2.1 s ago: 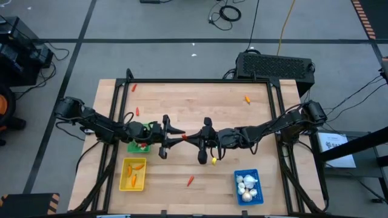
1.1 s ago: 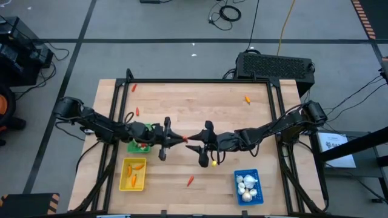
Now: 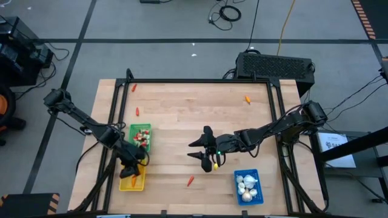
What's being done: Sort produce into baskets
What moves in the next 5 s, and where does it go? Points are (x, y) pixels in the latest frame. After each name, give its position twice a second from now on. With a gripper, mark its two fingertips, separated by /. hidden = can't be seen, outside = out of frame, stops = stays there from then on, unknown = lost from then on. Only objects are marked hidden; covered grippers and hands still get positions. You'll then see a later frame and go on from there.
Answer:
red chili pepper: (137, 111) (137, 111) (137, 111) (137, 111) (137, 111) (137, 111) (137, 111) (139, 111) (142, 111) (150, 118) (156, 127)
robot's left gripper: (138, 174)/(138, 175) (138, 172)/(137, 176) (143, 154)/(142, 158) (140, 108)/(142, 110) (139, 101)/(142, 103) (135, 103)/(140, 106) (133, 109)/(139, 111) (135, 111)/(140, 112) (138, 111)/(140, 112) (155, 114)/(155, 114) (157, 141)/(157, 142)

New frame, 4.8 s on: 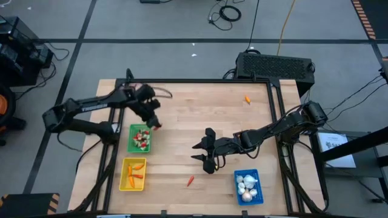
red chili pepper: (156, 127) hidden hidden (136, 175) stops
robot's left gripper: (160, 125)/(161, 125) (147, 163)/(147, 164) (140, 171)/(140, 172) (141, 160)/(141, 165) (149, 115)/(152, 120) (133, 93)/(137, 95) (136, 90)/(141, 91) (136, 92)/(140, 94) (144, 91)/(148, 94) (134, 90)/(138, 93) (132, 84)/(136, 87)

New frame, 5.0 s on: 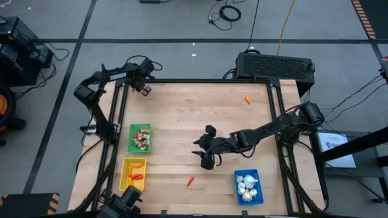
yellow basket: (133, 174) (133, 174) (133, 174) (137, 178) (139, 179) (139, 179) (139, 179) (139, 179) (138, 179) (135, 176) (132, 173)
orange chili pepper: (138, 166) (138, 166) (138, 166) (145, 169) (148, 171) (148, 171) (148, 171) (148, 171) hidden hidden hidden
orange chili pepper: (129, 171) (129, 171) (129, 171) (136, 172) (138, 173) (138, 173) (138, 173) hidden hidden hidden hidden
robot's left gripper: (132, 84)/(136, 87) (133, 85)/(137, 88) (133, 86)/(137, 88) (134, 88)/(138, 91) (137, 89)/(137, 89) (148, 93)/(149, 93) (150, 137)/(150, 138) (147, 174)/(147, 174) (148, 174)/(147, 175) (138, 167)/(138, 167) (134, 169)/(134, 170)

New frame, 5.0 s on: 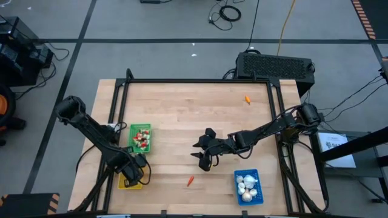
orange chili pepper: (247, 100) (247, 100) (247, 100) (247, 100) hidden (247, 100) (247, 100) hidden hidden hidden (181, 144)
robot's left gripper: (134, 169)/(134, 170) (137, 171)/(136, 175) (163, 175)/(162, 181) (183, 165)/(181, 171) (183, 145)/(181, 151) (167, 135)/(166, 141) (165, 133)/(163, 139) (165, 134)/(164, 140) (166, 134)/(165, 140) (163, 131)/(162, 137) (154, 126)/(153, 132)
robot's right gripper: (191, 154)/(193, 146) (191, 154)/(192, 146) (194, 164)/(194, 156) (210, 136)/(216, 131) (224, 112)/(230, 109) (236, 96)/(243, 94) (245, 98)/(252, 97) (244, 101)/(250, 101) (245, 103)/(246, 103) (219, 104)/(219, 104) (188, 133)/(188, 132)

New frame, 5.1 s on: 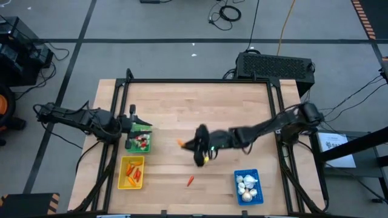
orange chili pepper: (181, 144) (147, 169) (136, 168) (131, 168) (130, 170) stops
robot's left gripper: (153, 125)/(152, 132) (152, 122)/(152, 128) (152, 121)/(152, 127) (152, 121)/(152, 127) (152, 121)/(152, 127) (152, 121)/(152, 128) (152, 122)/(152, 128) (155, 124)/(155, 130) (161, 130)/(160, 136) stops
robot's right gripper: (183, 143)/(183, 142) (149, 169)/(149, 168) (132, 171)/(132, 169) (132, 170)/(132, 168) (131, 171)/(131, 167) (131, 170)/(132, 162) (174, 159)/(176, 152) (199, 159)/(202, 151) (205, 165)/(207, 157) (202, 155)/(204, 148) (234, 132)/(238, 127)

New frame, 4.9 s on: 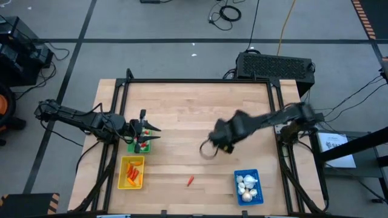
robot's right gripper: (228, 135)/(231, 128) (242, 132)/(248, 130) (238, 129)/(244, 129) (236, 130)/(242, 131) (235, 129)/(241, 130) (235, 131)/(241, 131) (235, 137)/(240, 134) (235, 135)/(239, 131) (234, 132)/(239, 127) (240, 140)/(244, 135) (239, 140)/(242, 134)

